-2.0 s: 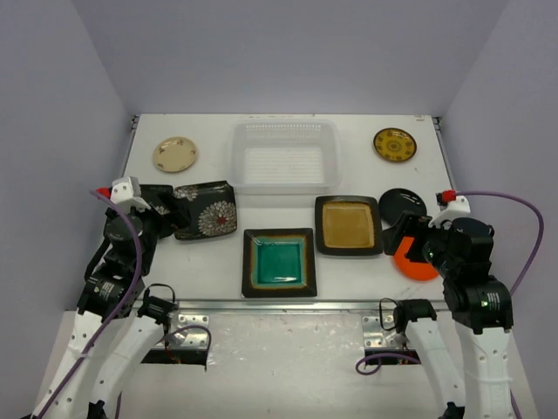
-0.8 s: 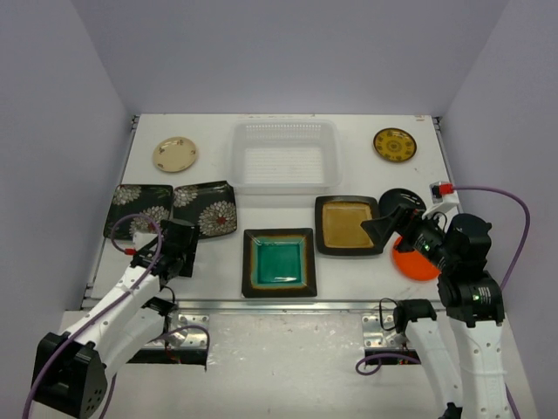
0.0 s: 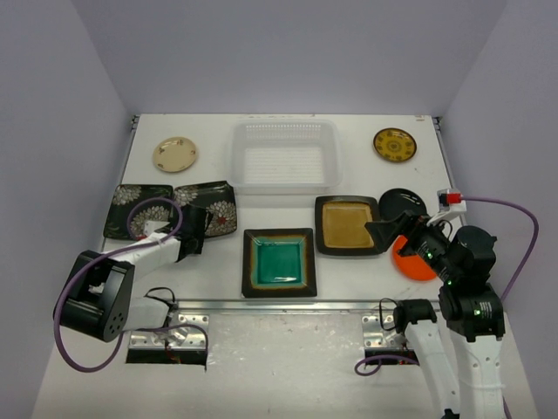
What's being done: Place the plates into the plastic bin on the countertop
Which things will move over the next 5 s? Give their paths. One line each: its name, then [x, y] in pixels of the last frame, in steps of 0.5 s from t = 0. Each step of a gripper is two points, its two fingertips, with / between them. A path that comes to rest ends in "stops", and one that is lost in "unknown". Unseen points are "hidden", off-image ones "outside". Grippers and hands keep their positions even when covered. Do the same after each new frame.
black floral square plate: [205, 210] [205, 211] [198, 210] [234, 184] [273, 185] [289, 189] [289, 192] [300, 188] [306, 184] [303, 168] [294, 146]
robot's left gripper: [197, 242]/[199, 231] [195, 236]/[195, 236] [180, 231]/[180, 231] [171, 204]/[171, 203] [240, 193]/[240, 192] [255, 187]/[255, 187] [249, 181]/[250, 180] [202, 167]/[228, 161] [184, 208]/[214, 205] [177, 206]/[208, 203] [182, 207]/[213, 204]
robot's right gripper: [368, 223]/[394, 222] [372, 220]/[398, 221] [361, 220]/[384, 218] [340, 205]/[354, 205] [305, 181]/[318, 180] [309, 187]/[314, 187] [310, 187]/[310, 188] [323, 189]/[324, 190] [327, 186]/[328, 186] [330, 179]/[330, 180] [311, 144]/[312, 144]

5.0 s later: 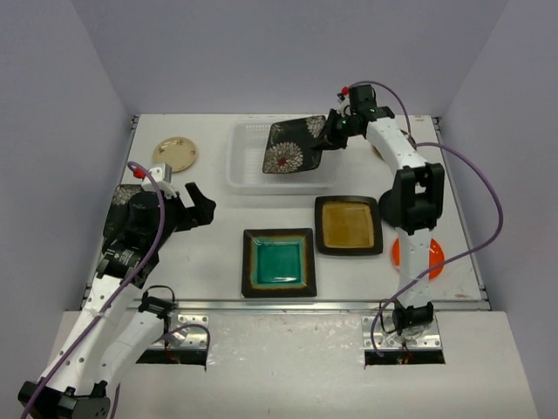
black floral square plate: [295, 145] [285, 160] [286, 164] stops
black floral square plate: [139, 211] [139, 211] [139, 211] [139, 211] [139, 211] [139, 211] [144, 205] [153, 215] [151, 181] [198, 144] [259, 137]
robot's left gripper: [182, 207]/[212, 204] [184, 207]/[213, 205] [179, 207]/[210, 203] [161, 221]/[190, 204] [130, 247]/[142, 218] [140, 252]/[150, 226] [145, 232]/[145, 232] [149, 240]/[149, 239] [142, 210]/[142, 209] [163, 160]/[164, 159] [230, 138]/[231, 137]
robot's right gripper: [313, 146]/[313, 146] [302, 162]/[304, 162] [293, 154]/[314, 162] [311, 130]/[337, 134] [320, 217]/[337, 215] [335, 230]/[352, 220] [345, 226]/[367, 216] [345, 221]/[367, 213] [334, 217]/[354, 213] [338, 207]/[360, 203] [341, 205]/[366, 204]

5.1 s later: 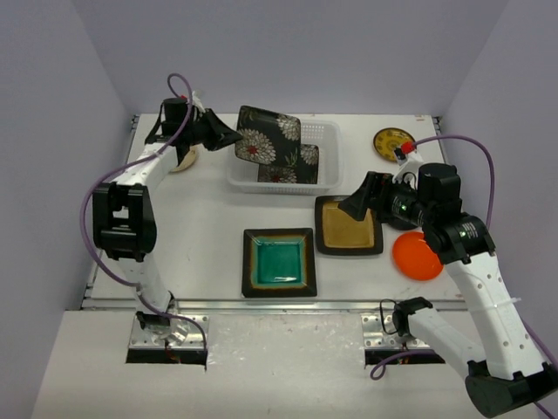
black floral square plate: [268, 136] [279, 151] [289, 162] stops
teal square plate: [279, 263] [279, 263] [279, 263] [279, 263] [279, 263] [279, 263] [278, 263] [279, 240] [290, 175] [288, 155] [288, 156]
robot's left gripper: [240, 137]/[241, 137] [262, 157]/[262, 157] [256, 162]/[273, 155] [243, 142]/[270, 136] [191, 211]/[220, 210] [192, 215]/[221, 217] [193, 214]/[221, 218] [191, 214]/[220, 217] [184, 213]/[213, 214] stops
robot's right gripper: [341, 205]/[366, 205] [342, 207]/[367, 207] [342, 210]/[367, 210] [329, 238]/[351, 240] [317, 282]/[330, 284] [306, 271]/[311, 272] [305, 271]/[305, 271] [304, 242]/[304, 242] [319, 170]/[319, 170] [313, 158]/[313, 158] [313, 153]/[317, 157]

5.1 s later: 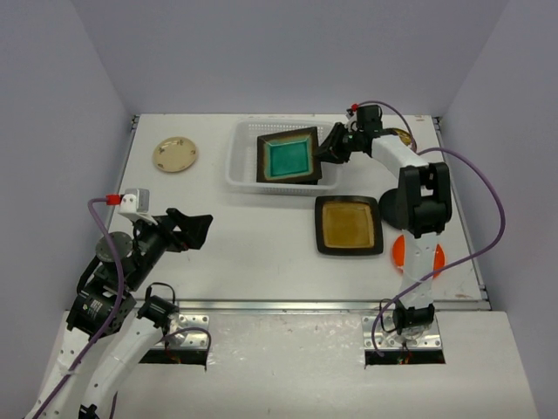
amber square plate: [349, 225] [349, 225] [349, 225] [349, 225] [349, 225] [338, 232] [323, 240] [300, 194] [283, 153] [289, 146] [288, 146]
robot's left gripper: [182, 213]/[211, 215] [187, 214]/[216, 215] [260, 261]/[284, 259] [306, 232]/[327, 228] [318, 226]/[324, 225] [319, 231]/[319, 231] [300, 235]/[301, 235] [275, 168]/[275, 168] [260, 151]/[260, 151] [266, 136]/[266, 135] [262, 139]/[262, 139]
robot's right gripper: [315, 154]/[319, 157] [326, 130]/[342, 141] [341, 195]/[361, 201] [341, 223]/[358, 227] [338, 228]/[353, 229] [338, 229]/[352, 229] [339, 228]/[354, 227] [342, 214]/[358, 214] stops

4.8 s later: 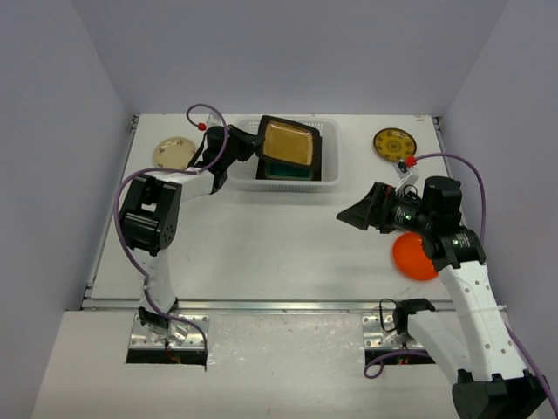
amber square plate: [289, 143] [287, 150] [288, 154] stops
cream round plate: [175, 155] [175, 155] [175, 155] [175, 155] [175, 155] [175, 155] [175, 155] [177, 151] [178, 165] [237, 134] [288, 146]
robot's left gripper: [263, 138]/[263, 137] [262, 147]/[262, 146] [260, 153]/[270, 140] [256, 143]/[275, 126] [184, 133]/[205, 112] [157, 195]/[167, 170] [159, 176]/[167, 157] [164, 167]/[165, 166] [165, 178]/[165, 178] [206, 131]/[206, 131] [270, 150]/[270, 150]
robot's right gripper: [339, 215]/[356, 218] [339, 216]/[356, 218] [339, 217]/[357, 219] [340, 217]/[357, 219] [344, 214]/[364, 216] [347, 219]/[366, 220] [344, 218]/[362, 218] [344, 215]/[363, 217] [345, 215]/[364, 216] [347, 215]/[367, 217] [351, 219]/[372, 223]

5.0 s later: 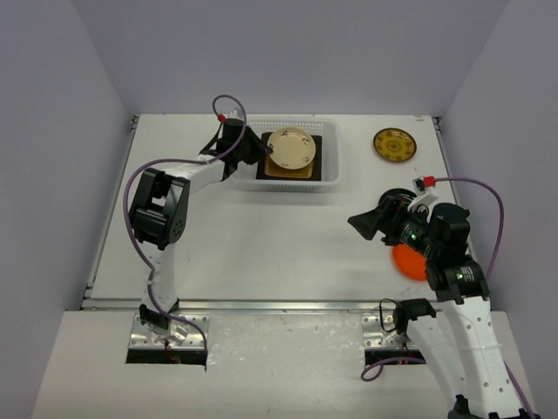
yellow patterned round plate: [395, 145] [395, 145] [395, 145] [395, 145] [396, 143] [397, 142] [391, 145] [361, 143] [321, 146] [296, 152] [292, 156]
robot's left gripper: [270, 150]/[270, 150] [259, 153]/[276, 144] [205, 174]/[232, 170] [207, 212]/[234, 216] [201, 210]/[228, 215] [200, 210]/[228, 215] [200, 209]/[227, 215] [199, 209]/[226, 215] [197, 209]/[224, 214] stops
robot's right gripper: [351, 219]/[372, 223] [351, 219]/[372, 223] [356, 195]/[379, 211] [378, 148]/[389, 172] [397, 144]/[395, 168] [397, 156]/[396, 160] [393, 164]/[393, 164] [385, 159]/[385, 159] [333, 158]/[333, 158] [309, 165]/[309, 165] [302, 142]/[312, 152]

